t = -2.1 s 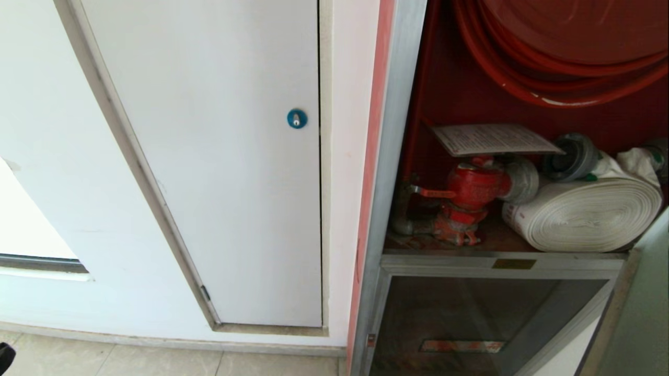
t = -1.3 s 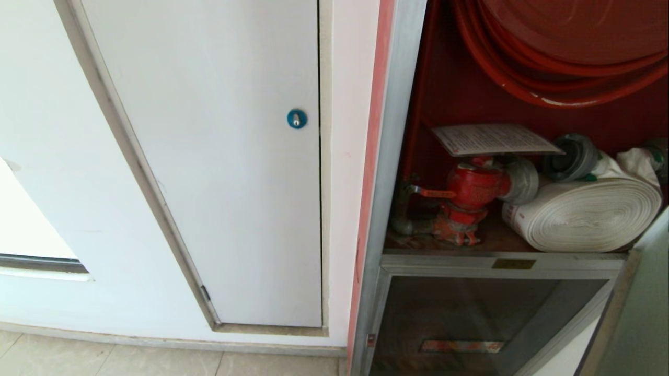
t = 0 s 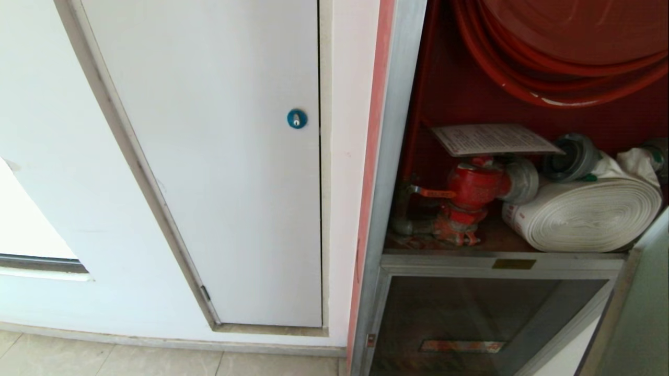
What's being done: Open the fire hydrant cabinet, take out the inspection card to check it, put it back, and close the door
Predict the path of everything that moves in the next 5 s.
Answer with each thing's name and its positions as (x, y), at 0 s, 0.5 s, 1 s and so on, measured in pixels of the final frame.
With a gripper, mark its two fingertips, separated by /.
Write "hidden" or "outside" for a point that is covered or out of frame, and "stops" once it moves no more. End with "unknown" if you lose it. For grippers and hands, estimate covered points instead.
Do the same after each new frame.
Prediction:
metal-framed glass cabinet door: (642, 305) (617, 274) (592, 242) (576, 193) (561, 141) (559, 134) stops
laminated inspection card: (493, 140) (481, 130) (468, 120) (457, 112) (447, 104) stops
right gripper: outside outside outside outside outside outside outside (571, 166)/(569, 173) (546, 135)/(544, 142) (508, 85)/(506, 93) (511, 73)/(508, 81)

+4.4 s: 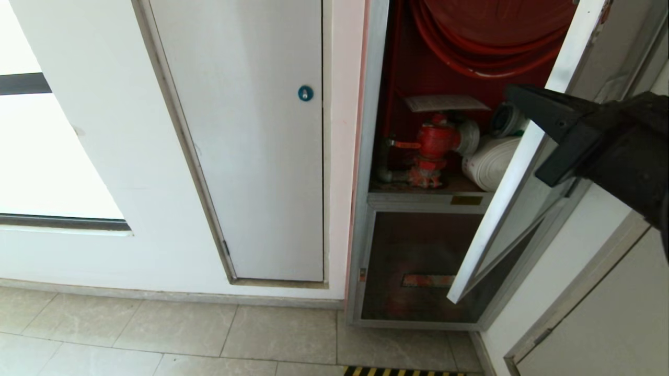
metal-framed glass cabinet door: (561, 134) (562, 134) (562, 134) (563, 134) (571, 139) (580, 148) (586, 159) (591, 178) (602, 190) (614, 196) (621, 205)
right gripper: (508, 88)/(506, 95) (510, 76)/(507, 83) (512, 64)/(509, 72) (515, 52)/(511, 60) (529, 44)/(525, 53) (558, 32)/(554, 41) (575, 31)/(570, 40) (594, 33)/(589, 41) (635, 53)/(631, 62) (661, 91)/(656, 100) outside

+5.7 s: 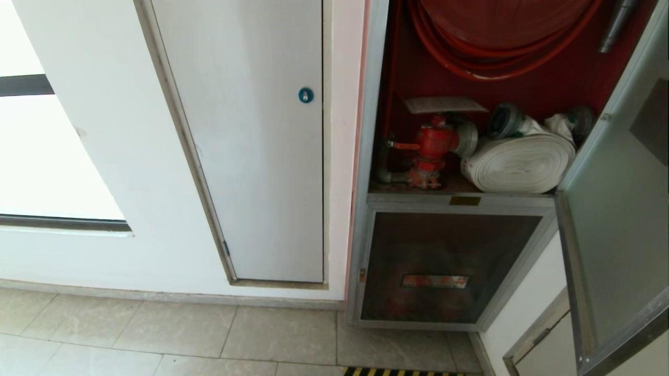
metal-framed glass cabinet door: (626, 210) (629, 210) (632, 201) (633, 184) (633, 177) stops

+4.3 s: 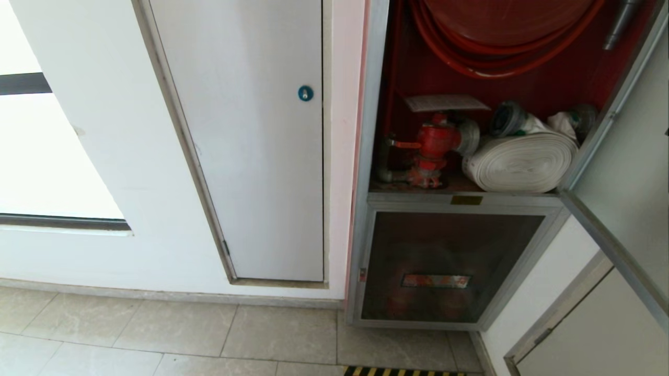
metal-framed glass cabinet door: (633, 172) (633, 172) (633, 172) (633, 172) (633, 172) (633, 172) (633, 172) (634, 176) (640, 197) (650, 228) (661, 258)
laminated inspection card: (445, 103) (445, 103) (445, 103) (445, 103) (445, 103) (445, 103) (445, 103) (447, 105) (456, 111) (477, 125) (503, 144)

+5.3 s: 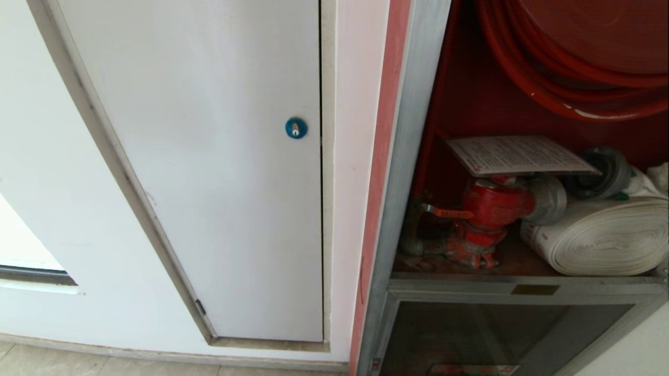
laminated inspection card: (518, 156) (532, 165) (540, 171) stops

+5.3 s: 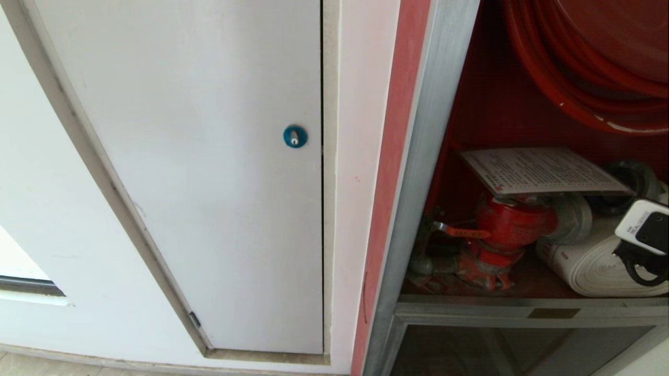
laminated inspection card: (540, 171) (540, 171) (540, 171) (540, 171) (540, 170) (540, 168) (540, 167) (544, 171) (555, 179) (569, 183) (580, 180)
right gripper: outside (656, 186)/(627, 228) (637, 169)/(611, 216) (625, 148)/(596, 200) (619, 148)/(595, 190) (612, 158)/(598, 185) (606, 169)/(601, 179) (611, 174)/(608, 181) (625, 179)/(623, 185) (643, 179)/(641, 185) (659, 179)/(657, 186)

